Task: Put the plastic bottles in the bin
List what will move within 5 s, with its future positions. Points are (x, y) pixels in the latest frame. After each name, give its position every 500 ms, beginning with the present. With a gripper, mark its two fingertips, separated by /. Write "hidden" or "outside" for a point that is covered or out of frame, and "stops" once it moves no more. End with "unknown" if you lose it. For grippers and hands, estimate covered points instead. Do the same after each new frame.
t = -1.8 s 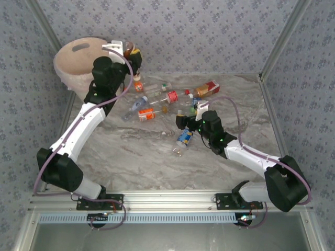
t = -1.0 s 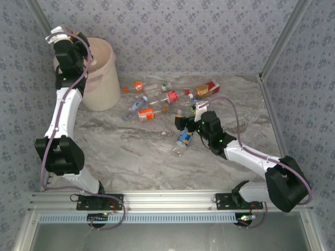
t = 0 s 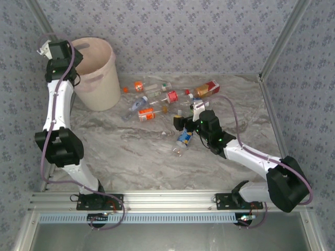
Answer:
green-label bottle: (194, 111) (194, 111) (194, 111) (194, 111) (193, 113) (194, 114) (204, 118) (211, 118) (214, 110) (204, 107) (184, 104)
Pepsi bottle with blue cap: (185, 138) (185, 138) (185, 138) (185, 138) (185, 139) (186, 140) (190, 144) (197, 149) stops
robot's left gripper: (62, 64)/(74, 51) (67, 60)/(81, 47) (101, 62)/(117, 57) (111, 79)/(125, 75) (115, 94)/(128, 91) (131, 102)/(146, 103) (131, 105)/(146, 106) (138, 108)/(152, 110) (144, 109)/(158, 112) (153, 108)/(166, 113) (172, 104)/(180, 113)
robot's right gripper: (177, 115)/(194, 110) (180, 115)/(198, 112) (193, 110)/(212, 111) (197, 103)/(212, 113) (197, 101)/(206, 115) (202, 108)/(207, 119) (215, 113)/(218, 123) (220, 112)/(222, 122) (225, 102)/(228, 111) (214, 95)/(220, 100) (188, 90)/(195, 93)

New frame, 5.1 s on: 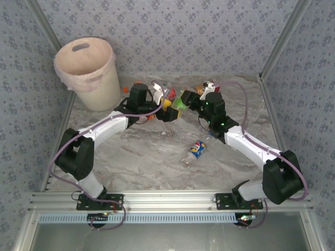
green-label bottle: (180, 104) (176, 102) (173, 100) (171, 96) (147, 75) (97, 50) (79, 50) hidden hidden hidden hidden
robot's left gripper: (174, 104)/(181, 113) (177, 104)/(181, 109) (176, 101)/(180, 107) (170, 97)/(176, 102) (142, 77)/(151, 80) (86, 49)/(98, 48) (77, 56)/(87, 55) (77, 54)/(88, 58) (82, 55)/(97, 61) (81, 50)/(99, 52) (102, 56)/(119, 55)
robot's right gripper: (185, 90)/(192, 92) (180, 90)/(187, 92) (177, 89)/(190, 92) (197, 90)/(212, 93) (204, 94)/(218, 99) (203, 94)/(217, 99) (203, 94)/(216, 100) (204, 95)/(218, 101) (204, 95)/(218, 101) (212, 99)/(225, 108) (216, 113)/(229, 124)

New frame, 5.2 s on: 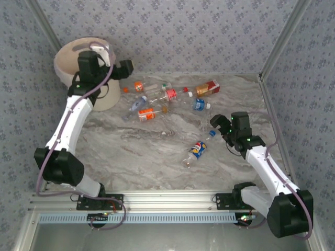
Pepsi bottle with blue cap: (198, 150) (198, 150) (198, 150) (197, 147) (195, 142) (187, 122) (175, 104) (174, 101) (172, 98) (156, 93) (125, 69)
robot's left gripper: (116, 62)/(132, 62) (137, 73)/(152, 75) (141, 78)/(155, 80) (142, 85)/(155, 85) (147, 92)/(159, 92) (155, 103)/(165, 107) (168, 107)/(177, 114) (173, 109)/(179, 114) (174, 105)/(178, 109) (163, 101)/(168, 103) (129, 75)/(137, 75)
robot's right gripper: (215, 120)/(226, 133) (206, 134)/(217, 148) (200, 136)/(211, 146) (199, 136)/(209, 144) (197, 130)/(205, 135) (189, 106)/(196, 111) (177, 90)/(183, 94) (172, 89)/(178, 93) (173, 85)/(184, 92) (186, 87)/(200, 89) (189, 92)/(203, 94)

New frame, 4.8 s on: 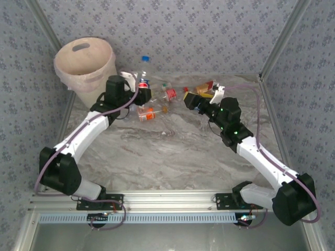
Pepsi bottle with blue cap: (143, 84) (98, 47) (63, 35) (58, 43) (55, 49) hidden hidden (95, 69) stops
bottle with wide orange label: (150, 113) (150, 113) (150, 113) (150, 113) (150, 113) (150, 113) (150, 113) (150, 113) (150, 113) (150, 113) (150, 105)
robot's left gripper: (146, 89)/(153, 90) (103, 57)/(112, 56) (62, 41)/(72, 38) (60, 52)/(72, 48) (52, 57)/(69, 49) (53, 59)/(72, 50) (106, 56)/(125, 57) (147, 91)/(158, 103) (150, 106)/(156, 118) (150, 109)/(154, 120) (150, 111)/(154, 118)
robot's right gripper: (188, 91)/(202, 93) (189, 92)/(204, 95) (191, 96)/(206, 99) (191, 97)/(206, 100) (190, 99)/(205, 102) (189, 100)/(205, 103) (197, 98)/(211, 105) (201, 100)/(215, 107) (203, 102)/(217, 109) stops

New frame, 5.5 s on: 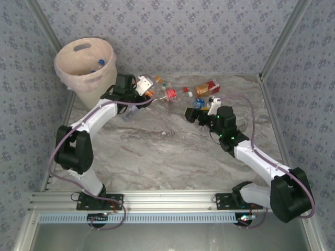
bottle with wide orange label: (149, 92) (130, 72) (104, 48) (92, 46) (100, 51) (100, 65) hidden hidden hidden hidden hidden
blue-label bottle with white cap: (195, 104) (195, 104) (195, 104) hidden hidden hidden (195, 104) (195, 104) (195, 104) (194, 105) (193, 97)
robot's left gripper: (147, 90)/(153, 97) (129, 75)/(138, 79) (101, 47)/(111, 49) (90, 51)/(100, 51) (100, 57)/(109, 56) (100, 56)/(112, 54) (99, 57)/(112, 53) (115, 75)/(128, 73) (107, 95)/(121, 90) (106, 99)/(120, 93) (110, 99)/(124, 93)
robot's right gripper: (188, 107)/(203, 107) (170, 107)/(186, 103) (166, 106)/(181, 101) (165, 105)/(181, 101) (165, 106)/(181, 103) (166, 106)/(181, 104) (184, 102)/(201, 100) (187, 103)/(198, 94) (186, 109)/(191, 95) (184, 105)/(187, 95) (183, 90)/(189, 82)

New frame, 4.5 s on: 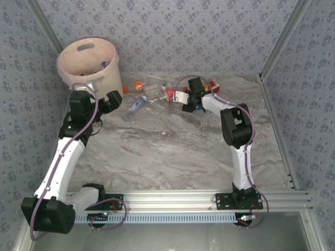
blue-label bottle with white cap: (194, 105) (193, 97) (190, 101) (186, 102) (180, 100) (178, 98) (172, 94) (152, 84) (128, 71) (97, 51) (84, 50)
robot's left gripper: (106, 99)/(120, 93) (110, 99)/(124, 93) (130, 103)/(141, 97) (166, 102)/(178, 106) (175, 103)/(186, 111) (178, 103)/(186, 109) (174, 103)/(182, 107) (159, 96)/(168, 99) (125, 73)/(136, 73) (95, 51)/(108, 50) (81, 54)/(94, 55)
robot's right gripper: (185, 105)/(187, 95) (183, 91)/(189, 83) (188, 88)/(197, 89) (186, 88)/(192, 92) (180, 85)/(185, 90) (177, 84)/(181, 90) (185, 78)/(194, 87) (202, 83)/(215, 89) (206, 85)/(222, 92) (206, 88)/(222, 93) (203, 91)/(220, 95)

